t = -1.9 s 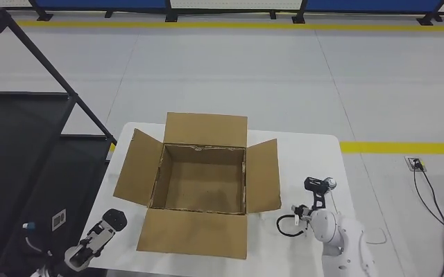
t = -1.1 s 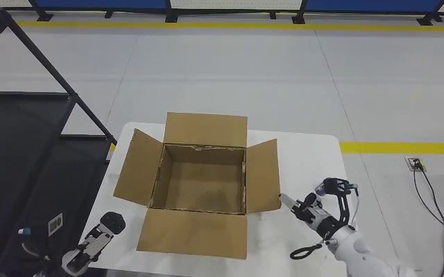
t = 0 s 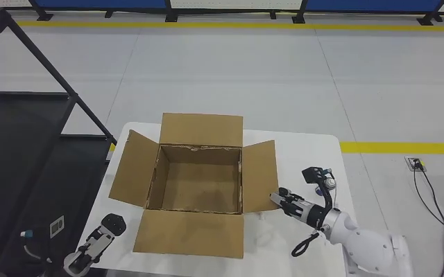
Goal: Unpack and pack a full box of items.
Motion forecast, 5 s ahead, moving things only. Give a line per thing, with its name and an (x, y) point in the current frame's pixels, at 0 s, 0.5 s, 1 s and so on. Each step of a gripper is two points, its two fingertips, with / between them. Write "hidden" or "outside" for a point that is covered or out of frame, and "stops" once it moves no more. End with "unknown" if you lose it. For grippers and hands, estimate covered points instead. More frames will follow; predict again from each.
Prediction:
small spool with white and purple top: hidden (302, 212) (302, 212) (303, 207) (286, 188) hidden hidden hidden hidden (203, 185) (203, 185)
robot's left gripper: (121, 217)/(107, 239) (123, 215)/(110, 238) (127, 214)/(116, 237) (127, 215)/(113, 237) (124, 216)/(108, 240) (93, 225)/(68, 250) (83, 231)/(56, 256) stops
robot's right gripper: (269, 194)/(275, 194) (287, 213)/(321, 209) (286, 207)/(323, 212) (300, 206)/(308, 208) (288, 183)/(296, 183) (217, 175)/(226, 172) (195, 177)/(202, 173) (193, 186)/(212, 178) (173, 182)/(205, 169) (169, 193)/(209, 172) (227, 229)/(270, 197)

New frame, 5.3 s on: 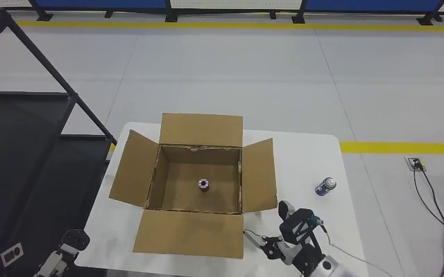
white plastic bottle: (260, 203) (260, 203) (260, 203) hidden hidden hidden hidden hidden hidden (284, 192) (294, 182)
robot's right gripper: (243, 235)/(282, 203) (258, 233)/(295, 202) (255, 220)/(290, 201) (248, 213)/(281, 196) (245, 218)/(277, 198) (250, 211)/(269, 199) (269, 201)/(269, 201) (267, 203)/(284, 198) (259, 206)/(294, 198) (272, 198)/(281, 197) (302, 187)/(312, 187)

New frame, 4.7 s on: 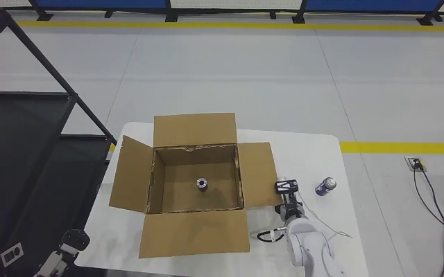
white plastic bottle: (284, 192) (301, 176) (202, 168) (216, 182) hidden hidden (215, 193) stops
blue spray can: (325, 186) (325, 186) (325, 186) (325, 186) (325, 186) (325, 186) (325, 186) (325, 186) (316, 175) (275, 170) (195, 183)
robot's right gripper: (279, 196)/(287, 195) (293, 179)/(305, 178) (199, 177)/(208, 170) (217, 181)/(224, 177) (209, 183)/(226, 174) (223, 173)/(260, 161) (310, 179)/(358, 189) (309, 179)/(346, 190) (320, 173)/(333, 177) (258, 160)/(276, 157) (161, 193)/(174, 181)

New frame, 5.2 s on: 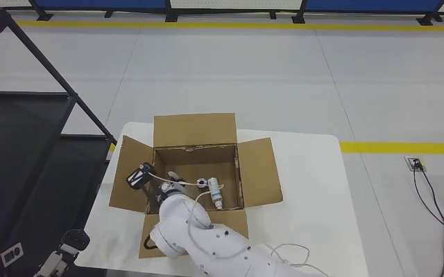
blue spray can: (169, 187) hidden hidden hidden (183, 178) (183, 178) (184, 178) (185, 177) hidden hidden hidden
robot's left gripper: (83, 231)/(56, 256) (83, 231)/(56, 256) (83, 231)/(56, 256) (83, 231)/(56, 256) (102, 206)/(99, 216) (135, 195)/(143, 204) (157, 195)/(170, 200) (160, 195)/(174, 199) (159, 196)/(172, 200) (157, 197)/(170, 200) (153, 195)/(164, 200)
robot's right gripper: (162, 187)/(174, 176) (170, 183)/(182, 174) (168, 187)/(189, 173) (150, 178)/(183, 159) (169, 196)/(210, 167) (198, 169)/(240, 153) (259, 144)/(289, 153) (241, 161)/(264, 162) (198, 174)/(220, 172) (188, 180)/(213, 176) (187, 180)/(212, 174)

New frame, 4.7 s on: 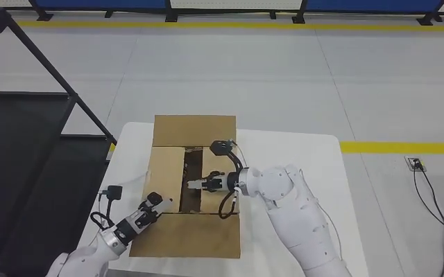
robot's left gripper: (158, 197)/(171, 200) (130, 200)/(137, 205) (133, 247)/(141, 261) (154, 242)/(159, 267) (154, 232)/(158, 255) (146, 204)/(154, 217) (157, 192)/(173, 199) (160, 187)/(178, 191) (142, 182)/(154, 182) (115, 206)/(108, 193) (132, 195)/(118, 176)
robot's right gripper: (188, 185)/(213, 179) (193, 158)/(218, 155) (201, 135)/(226, 139) (221, 117)/(246, 129) (214, 121)/(233, 133) (210, 115)/(226, 126) (194, 126)/(217, 139) (197, 140)/(218, 160) (194, 150)/(216, 169) (191, 156)/(214, 172) (189, 157)/(213, 172)

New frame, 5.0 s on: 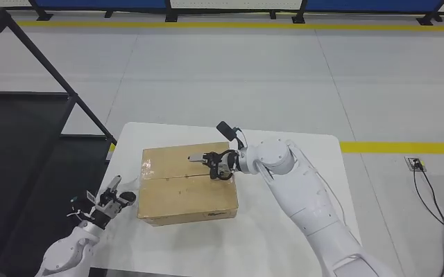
strip of clear tape: (121, 187) (115, 184) (80, 183) (76, 173) (86, 165) (105, 158) (135, 152) (163, 153) (189, 160) stops
robot's left gripper: (132, 195)/(118, 176) (120, 181)/(100, 165) (103, 179)/(88, 166) (97, 172)/(92, 165) (110, 163)/(125, 160) (126, 163)/(159, 163) (152, 162)/(191, 167) (170, 162)/(209, 172) (177, 164)/(216, 177) (161, 163)/(201, 172) (133, 183)/(137, 183)
robot's right gripper: (189, 157)/(213, 172) (190, 158)/(215, 172) (192, 158)/(216, 173) (194, 156)/(217, 170) (199, 153)/(220, 168) (205, 155)/(224, 170) (209, 154)/(227, 169) (218, 157)/(232, 172) (220, 158)/(234, 173) (220, 154)/(233, 169) (231, 156)/(239, 161)

